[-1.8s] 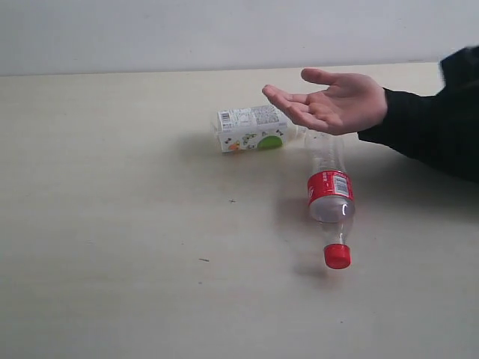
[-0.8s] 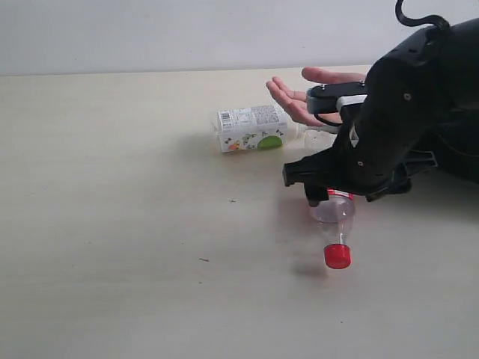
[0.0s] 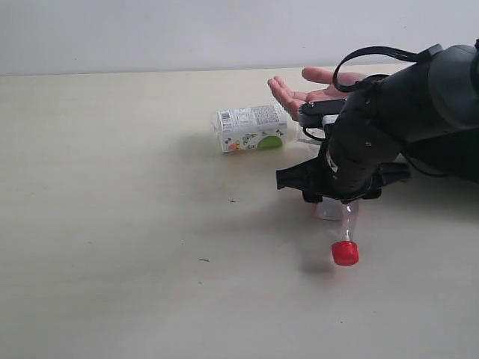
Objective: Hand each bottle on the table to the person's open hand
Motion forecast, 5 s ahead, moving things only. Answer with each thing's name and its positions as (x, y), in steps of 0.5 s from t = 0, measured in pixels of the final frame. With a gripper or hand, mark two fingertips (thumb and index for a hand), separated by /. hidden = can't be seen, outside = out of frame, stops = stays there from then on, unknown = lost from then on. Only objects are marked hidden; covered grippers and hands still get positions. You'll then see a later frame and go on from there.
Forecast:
clear cola bottle with red cap and label: (334, 188) (358, 155) (381, 122) (339, 104) (326, 110) (324, 111) (326, 110) (331, 95) hidden hidden hidden
person's hand: (305, 72)/(276, 79) (304, 74)/(276, 80) (303, 76)/(275, 82) (308, 79)/(276, 85) (307, 88)/(272, 97) (314, 91)/(274, 102) (330, 91)/(274, 97) (339, 80)/(280, 80) outside outside outside
robot's right gripper: (309, 198)/(347, 196) (345, 223)/(388, 215) (394, 156)/(446, 142) (316, 115)/(355, 108) (301, 119)/(338, 114) (295, 123)/(346, 113) (300, 91)/(354, 81) (369, 134)/(432, 120) outside outside outside

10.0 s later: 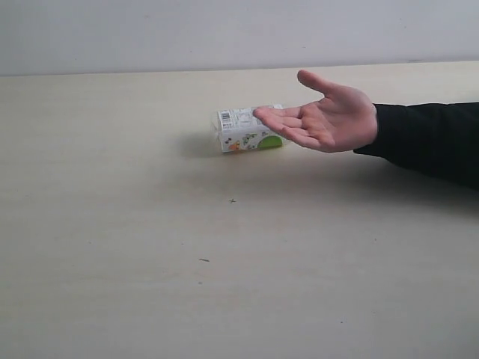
person's hand: (301, 73)/(258, 110) (300, 75)/(260, 109) (300, 78)/(258, 112) (301, 82)/(257, 116) (301, 86)/(258, 119) stops
robot's left gripper: outside outside outside outside outside outside outside outside outside (173, 62)/(173, 62) (224, 103)/(224, 106)

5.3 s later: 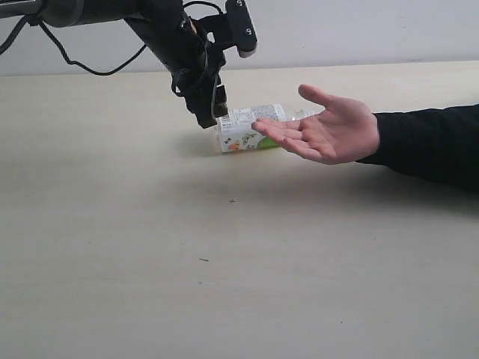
clear bottle with white fruit label: (259, 128) (259, 128) (259, 128) (259, 128) (259, 128) (259, 129) (254, 120) (242, 95) (231, 71) (276, 104) (316, 120)
person's hand: (301, 88)/(258, 120) (301, 89)/(259, 120) (301, 91)/(258, 123) (300, 94)/(256, 131) (301, 92)/(256, 132) (302, 91)/(257, 132) (302, 91)/(257, 131) (301, 92)/(256, 131) (301, 93)/(255, 131) (302, 95)/(256, 132) (304, 99)/(257, 136)
robot's left gripper: (223, 87)/(228, 118) (234, 81)/(248, 113) (246, 91)/(251, 129) (256, 99)/(259, 140) (249, 106)/(252, 145) (250, 115)/(253, 150) (245, 111)/(252, 144) (229, 86)/(244, 118) (203, 50)/(237, 75) (235, 87)/(289, 93) (282, 125)/(341, 110)

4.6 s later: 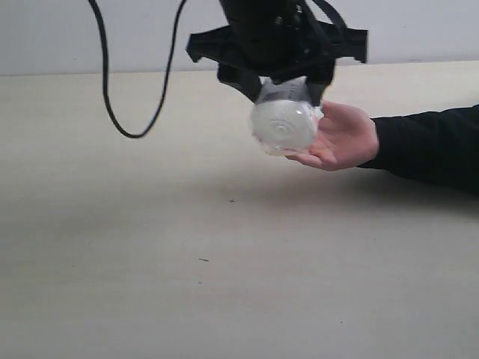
clear bottle with white fruit label: (287, 114) (324, 121) (337, 141) (334, 154) (331, 155) (328, 157) (330, 162) (330, 159) (328, 153) (397, 108) (473, 69)
person's hand: (302, 96)/(257, 132) (305, 100)/(257, 137) (311, 112)/(265, 146) (317, 122)/(270, 153) (321, 126)/(270, 155) (325, 130)/(271, 158) (332, 134)/(272, 165) (333, 133)/(271, 164) (336, 124)/(277, 140) (393, 65)/(351, 68) (460, 7)/(438, 2)
robot's left gripper: (261, 98)/(319, 101) (294, 119)/(352, 97) (326, 130)/(383, 108) (318, 153)/(371, 137) (320, 156)/(375, 144) (311, 162)/(363, 145) (313, 161)/(380, 141) (310, 161)/(383, 141) (310, 117)/(393, 96) (267, 17)/(268, 17) (211, 29)/(212, 29)

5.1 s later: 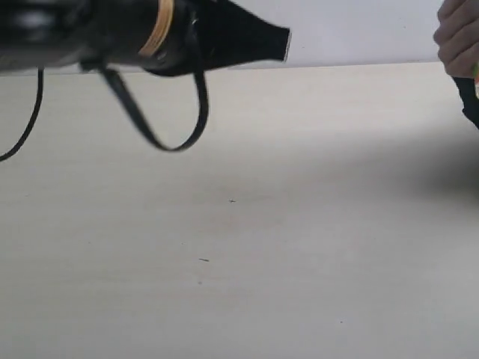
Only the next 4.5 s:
robot's left gripper: (209, 38)/(209, 38) (196, 174)/(197, 174) (17, 230)/(17, 231) outside outside outside outside outside outside outside

